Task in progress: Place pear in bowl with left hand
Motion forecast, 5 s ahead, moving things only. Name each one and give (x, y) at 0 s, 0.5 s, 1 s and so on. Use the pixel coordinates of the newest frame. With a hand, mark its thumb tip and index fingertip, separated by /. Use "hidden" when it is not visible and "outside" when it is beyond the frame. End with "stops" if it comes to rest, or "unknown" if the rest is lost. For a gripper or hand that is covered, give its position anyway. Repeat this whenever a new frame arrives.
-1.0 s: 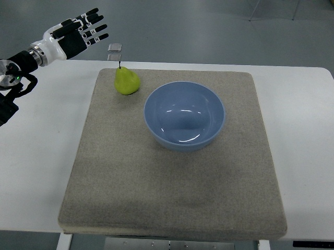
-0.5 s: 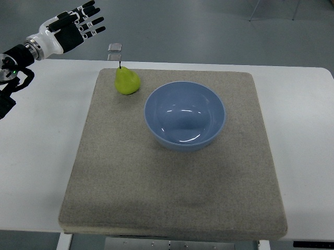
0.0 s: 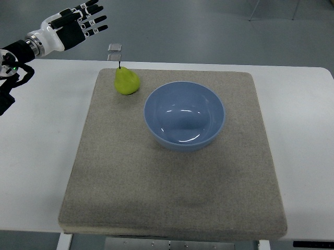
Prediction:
green pear: (127, 81) (127, 81) (127, 81) (127, 81) (127, 81) (127, 81) (127, 80) (128, 78) (128, 76) (126, 62) (150, 55)
black and white five-fingered robot hand: (97, 7)/(98, 1) (114, 34)/(111, 12) (113, 64)/(120, 34) (111, 82)/(124, 51) (121, 88)/(135, 58) (125, 93)/(137, 62) (126, 92)/(137, 63) (127, 89)/(137, 65) (128, 86)/(137, 66) (125, 73)/(134, 52) (147, 67)/(162, 46)

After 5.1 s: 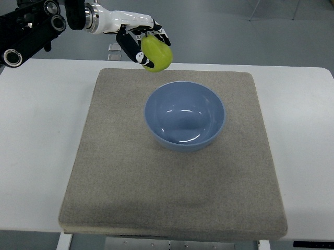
green pear: (157, 54) (169, 71) (182, 89) (176, 102) (180, 107) (186, 130) (182, 122) (177, 127) stops
black and white five-fingered robot hand: (153, 67)/(170, 45) (164, 84)/(184, 63) (175, 102)/(199, 82) (169, 114)/(192, 97) (172, 119)/(196, 102) (179, 107)/(211, 70) (168, 49)/(184, 3) (130, 28)/(131, 1) (105, 17)/(109, 7) (110, 30)/(115, 23) (112, 35)/(118, 31)

